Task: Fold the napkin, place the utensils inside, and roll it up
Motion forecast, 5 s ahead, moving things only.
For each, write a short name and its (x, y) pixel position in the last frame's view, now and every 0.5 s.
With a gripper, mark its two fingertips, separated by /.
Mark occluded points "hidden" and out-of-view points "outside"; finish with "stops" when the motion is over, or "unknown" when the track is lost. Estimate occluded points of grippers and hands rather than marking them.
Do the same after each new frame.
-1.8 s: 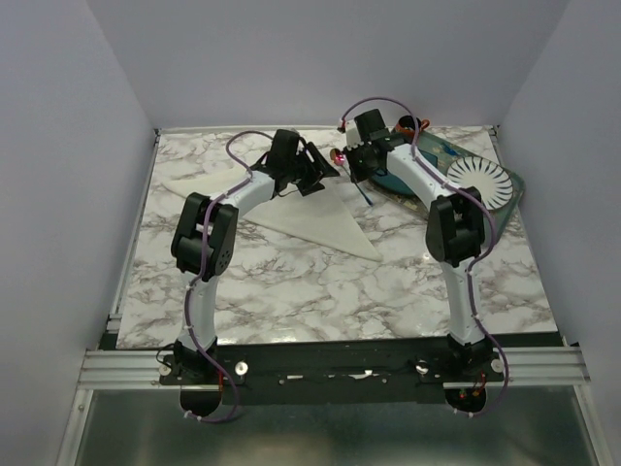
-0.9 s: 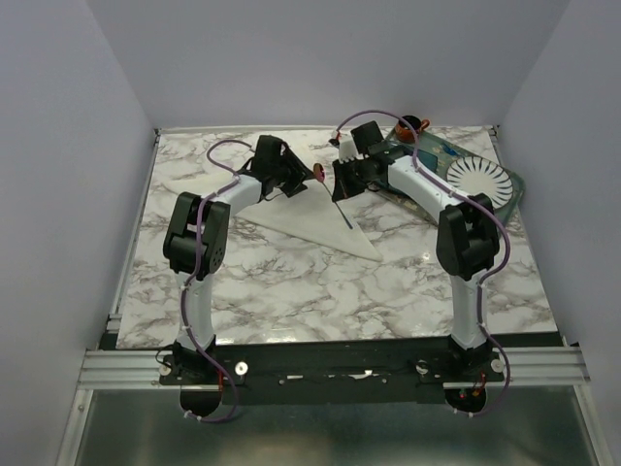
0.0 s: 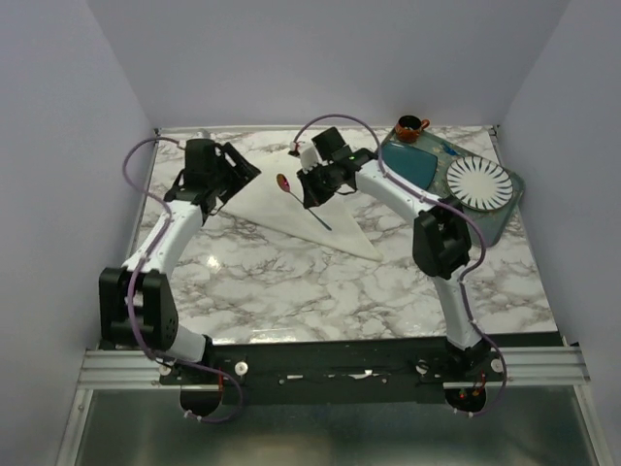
iridescent metal spoon: (303, 202) (274, 209) (276, 212) (269, 212) stops
robot's left gripper: (241, 186)/(258, 171) (183, 218)/(201, 200) (190, 220)/(207, 202) (191, 220)/(209, 202) (191, 219)/(209, 201) (190, 216)/(209, 198) (187, 213)/(206, 190) (178, 208)/(185, 192) (172, 202)/(176, 184) (167, 193)/(170, 179) (169, 189)/(169, 187)
robot's right gripper: (305, 207)/(305, 207) (276, 213)/(276, 213) (278, 217)/(278, 217) (271, 219)/(271, 219) (270, 217)/(270, 217) (271, 218)/(271, 218) (267, 222)/(273, 211) (295, 175)/(316, 159) (308, 212)/(328, 199) stops

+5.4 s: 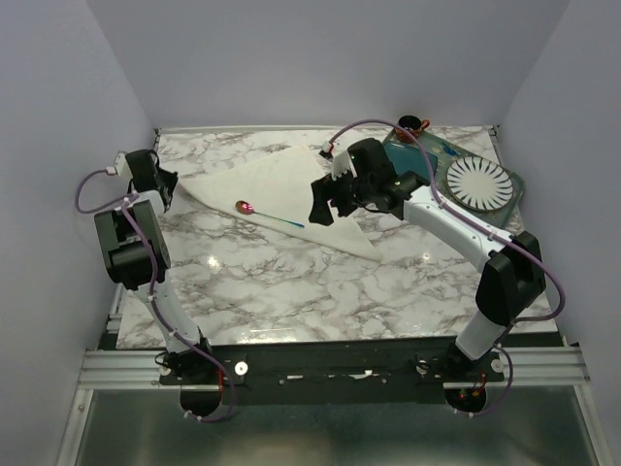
white cloth napkin: (283, 197) (291, 199) (299, 200) stops
robot's left gripper: (173, 177)/(173, 177) (232, 169)/(232, 169) (276, 186)/(276, 186) (290, 200)/(290, 200) (298, 211)/(298, 211) (298, 221)/(298, 221) (297, 225)/(297, 225) (299, 216)/(299, 216) (299, 229)/(310, 228) (279, 199)/(286, 196) (255, 210)/(259, 206)
robot's right gripper: (310, 219)/(330, 205) (319, 225)/(340, 217) (327, 224)/(347, 224) (327, 224)/(346, 224) (328, 227)/(348, 228) (329, 227)/(349, 228) (328, 229)/(348, 230) (328, 229)/(348, 231) (327, 231)/(347, 233) (316, 219)/(332, 223) (301, 227)/(307, 229)

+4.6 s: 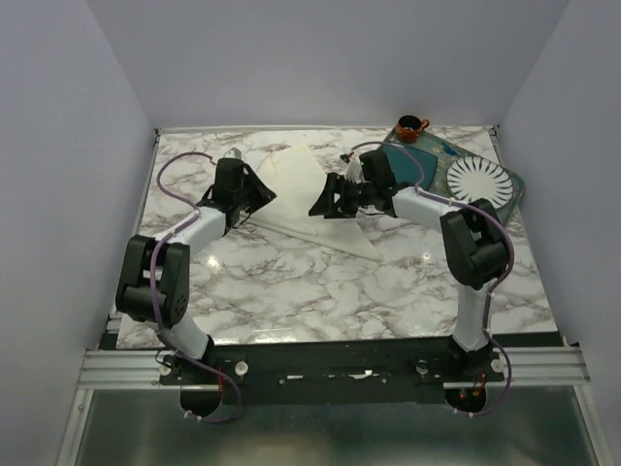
white cloth napkin: (302, 202) (302, 202) (302, 202) (302, 202) (302, 202) (302, 202) (302, 202) (300, 201) (294, 197) (288, 193) (285, 191)
robot's left gripper: (271, 198)/(275, 195) (253, 210)/(257, 206) (286, 206)/(304, 202) (369, 244)/(382, 254) (376, 249)/(385, 261) (369, 253)/(377, 266) (368, 252)/(375, 263) (371, 255)/(371, 255) (311, 197)/(311, 197) (272, 193)/(272, 193) (251, 194)/(251, 194)
robot's right gripper: (310, 214)/(323, 217) (302, 230)/(307, 231) (328, 216)/(345, 223) (412, 218)/(433, 232) (416, 226)/(438, 239) (415, 227)/(436, 240) (414, 226)/(435, 239) (413, 225)/(434, 238) (400, 229)/(419, 240) (369, 222)/(388, 229) (353, 221)/(372, 227)

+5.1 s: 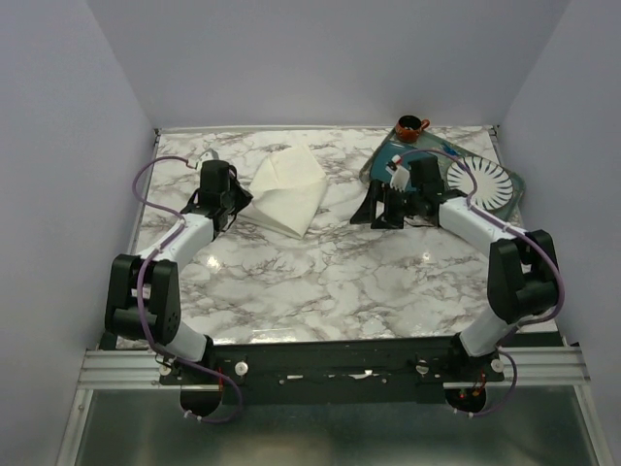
robot's left gripper: (248, 195)/(248, 195) (242, 207)/(242, 207) (242, 203)/(242, 203) (220, 208)/(237, 196) (251, 201)/(253, 199) (242, 208)/(244, 206) (232, 192)/(237, 189) (252, 201)/(256, 198) (301, 215)/(301, 215) (295, 222)/(296, 222) (261, 188)/(270, 180)
robot's right gripper: (351, 221)/(370, 226) (330, 214)/(348, 218) (312, 208)/(326, 212) (301, 202)/(315, 206) (295, 192)/(305, 196) (305, 193)/(314, 198) (306, 176)/(317, 183) (306, 169)/(320, 172) (306, 183)/(313, 187) (315, 173)/(322, 180) (306, 162)/(326, 164)

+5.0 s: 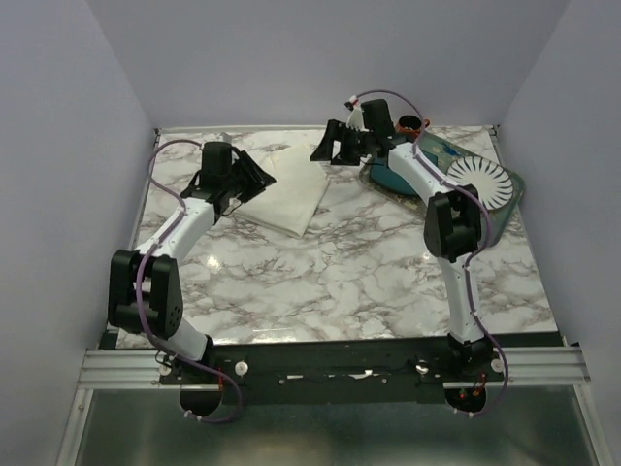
white cloth napkin: (283, 191) (283, 191) (283, 191) (283, 191) (283, 191) (283, 193) (279, 206) (275, 220) stops
robot's left gripper: (265, 188)/(274, 180) (210, 223)/(218, 211) (209, 232)/(216, 220) (212, 232)/(219, 220) (212, 232)/(219, 221) (223, 240)/(234, 222) (231, 250)/(241, 232) (234, 249)/(243, 232) (235, 238)/(235, 237) stops
robot's right gripper: (310, 161)/(329, 165) (269, 222)/(287, 201) (276, 225)/(284, 212) (270, 230)/(277, 218) (271, 232)/(277, 220) (273, 228)/(273, 228) (265, 245)/(265, 245) (259, 252)/(259, 252) (261, 252)/(262, 252) (256, 251)/(270, 234) (254, 265)/(265, 245)

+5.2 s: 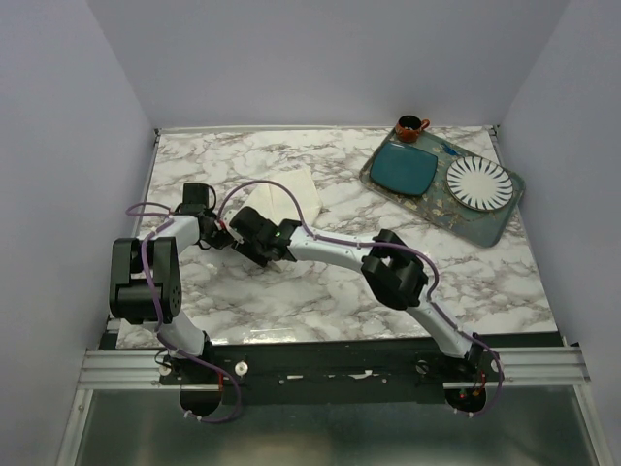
white cloth napkin: (275, 217) (275, 218) (276, 217) (277, 216) (278, 215) (280, 212) (284, 207) (285, 205) (284, 206) (280, 214) (278, 217)
robot's left gripper: (237, 238)/(237, 238) (231, 241)/(238, 232) (225, 234)/(235, 224) (250, 236)/(253, 234) (258, 239)/(259, 239) (262, 234)/(262, 234) (264, 227)/(264, 227) (264, 225)/(264, 225) (263, 226)/(263, 226) (257, 221)/(261, 218) (239, 249)/(251, 240)
robot's right gripper: (258, 257)/(265, 245) (261, 250)/(261, 250) (265, 246)/(265, 246) (268, 247)/(268, 247) (269, 246)/(269, 246) (270, 245)/(270, 245) (268, 239)/(281, 234) (267, 245)/(281, 233) (279, 234)/(280, 234) (281, 242)/(281, 242) (280, 248)/(280, 248)

